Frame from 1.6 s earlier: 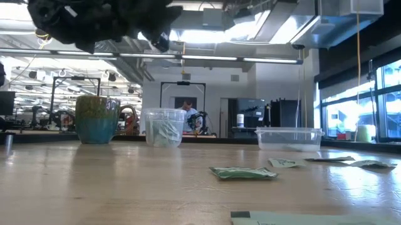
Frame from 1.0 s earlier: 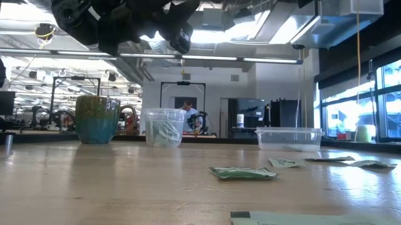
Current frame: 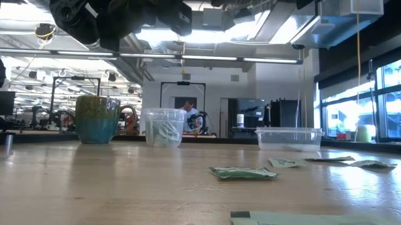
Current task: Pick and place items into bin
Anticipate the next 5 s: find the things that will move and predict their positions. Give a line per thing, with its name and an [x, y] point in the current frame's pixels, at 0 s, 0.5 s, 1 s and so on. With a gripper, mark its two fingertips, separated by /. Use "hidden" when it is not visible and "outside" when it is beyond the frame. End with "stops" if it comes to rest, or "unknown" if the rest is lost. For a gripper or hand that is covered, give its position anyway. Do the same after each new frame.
pale green sweetener packet: hidden hidden hidden hidden hidden [171, 98] [172, 109] [172, 118] stops
pale green sweetener packet: [330, 159] [330, 159] [330, 159] [330, 159] [330, 159] [330, 159] [330, 159] [330, 159] [329, 157] [318, 159] [324, 154]
robot's left gripper: outside outside outside outside [172, 83]/[172, 83] [163, 95]/[163, 95] [164, 111]/[164, 111] [168, 106]/[169, 106] stops
robot's right gripper: outside outside outside outside/[221, 14] [283, 75]/[279, 86] [303, 96]/[304, 103] [321, 101]/[323, 106] [333, 132]/[335, 135] [349, 158]/[348, 159] [338, 161]/[337, 162] [338, 166]/[338, 166]

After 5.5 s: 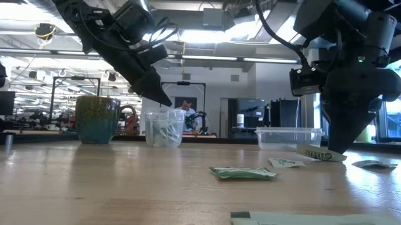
pale green sweetener packet: [321, 153] [294, 133] [233, 67] [216, 45] [201, 26] [200, 21] [195, 31] [176, 77] [165, 110] [163, 116] [163, 120]
robot's left gripper: [169, 104]/[170, 105] [178, 93]/[179, 95] [193, 68]/[188, 74] [196, 32]/[190, 43] [195, 18]/[189, 30] [192, 23]/[191, 24] [193, 26]/[192, 26] [166, 77]/[166, 77] [162, 105]/[162, 106] [161, 109]/[161, 110] [165, 105]/[166, 107]
robot's right gripper: [332, 162]/[332, 162] [305, 133]/[305, 133] [243, 71]/[243, 71] [217, 31]/[217, 31] [214, 36]/[214, 36] [211, 32]/[211, 32] [215, 33]/[214, 43] [257, 78]/[259, 85] [293, 99]/[295, 104] [321, 102]/[324, 106] [377, 147]/[384, 149]

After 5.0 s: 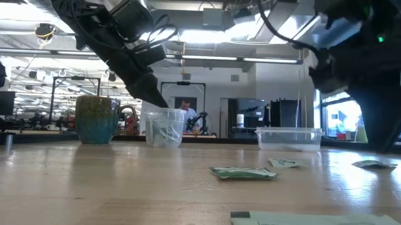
pale green sweetener packet: [373, 164] [374, 159] [368, 164] [368, 162] [367, 158] [353, 161] [353, 161] [353, 161] [341, 150] [288, 98] [236, 46]
robot's left gripper: [165, 105]/[166, 107] [166, 104]/[167, 106] [167, 102]/[168, 104] [168, 102]/[169, 104] [168, 102]/[169, 104] [180, 87]/[180, 90] [182, 83]/[183, 86] [183, 82]/[183, 85] [183, 82]/[183, 85] [191, 70]/[190, 74] [193, 48]/[186, 53]
robot's right gripper: [377, 147]/[384, 149] [388, 168]/[389, 168] [379, 167]/[381, 167] [387, 176]/[388, 175] [385, 174]/[385, 174] [361, 152]/[361, 152] [346, 147]/[347, 148] [349, 147]/[349, 148] [360, 171]/[360, 171] [334, 140]/[334, 140] [226, 43]/[226, 43]

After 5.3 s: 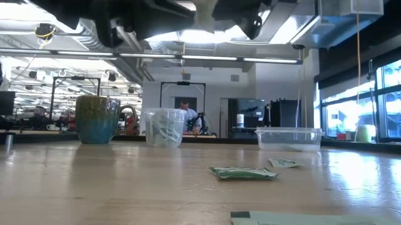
pale green sweetener packet: [204, 15] [199, 9] [198, 8] [197, 10] [177, 80] [172, 92] [173, 95] [169, 106] [167, 118] stops
pale green sweetener packet: [286, 163] [286, 163] [286, 163] [286, 163] [286, 163] [283, 163] [277, 163] [282, 162] [269, 137] [224, 92] [204, 72]
robot's left gripper: [198, 20]/[193, 23] [198, 18]/[194, 21] [196, 20]/[196, 20] [195, 25]/[195, 25] [169, 81]/[169, 81] [164, 95]/[164, 95] [164, 100]/[164, 100] [162, 100]/[162, 101] [162, 92]/[162, 95] [177, 85]/[171, 91] [184, 59]/[176, 68]
robot's right gripper: [206, 16]/[206, 16] [198, 10]/[198, 11] [198, 10]/[198, 10] [212, 26]/[213, 36] [262, 90]/[260, 95] [287, 141]/[282, 142] [285, 168]/[281, 166] [285, 162]/[285, 162] [271, 137]/[271, 137] [228, 92]/[228, 92] [185, 49]/[185, 49]

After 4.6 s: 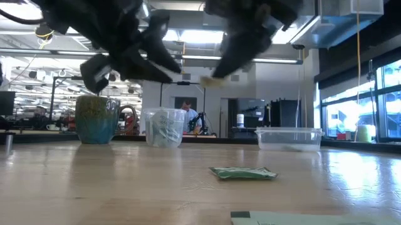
pale green sweetener packet: [213, 82] [201, 70] [189, 58] [183, 55] [180, 67] [169, 90] [166, 102] [162, 114] [162, 118] stops
robot's left gripper: [180, 75]/[172, 83] [183, 58]/[176, 67] [185, 39]/[178, 46] [181, 47]/[180, 47] [182, 57]/[182, 57] [167, 91]/[167, 92] [160, 103]/[160, 103] [161, 104]/[160, 107] [162, 103]/[162, 105] [166, 99]/[166, 101] [166, 99]/[166, 101]
robot's right gripper: [216, 83]/[216, 83] [184, 47]/[184, 47] [182, 48]/[182, 48] [182, 49]/[182, 50] [193, 65]/[192, 70] [214, 74]/[209, 79] [218, 119]/[213, 120] [242, 135]/[232, 137] [249, 152]/[238, 152] [255, 162]/[247, 161] [264, 176]/[259, 175]

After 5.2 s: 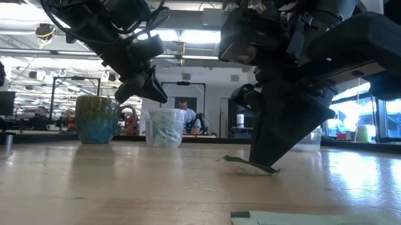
dark green packet: [249, 166] [243, 99] [264, 77] [283, 112] [290, 131] [290, 138] [291, 145] stops
pale green sweetener packet: [316, 221] [316, 221] [316, 221] [316, 221] [316, 221] [316, 221] [316, 221] [316, 221] [316, 221] [302, 221] [294, 210]
robot's left gripper: [166, 99]/[166, 101] [174, 89]/[174, 91] stops
robot's right gripper: [262, 177]/[262, 177] [244, 105]/[244, 105] [272, 70]/[272, 70] [292, 106]/[292, 106] [301, 134]/[301, 134] [300, 135]/[301, 134] [268, 102]/[269, 103] [268, 57]/[257, 64] [306, 119]/[274, 122] outside/[317, 215] outside

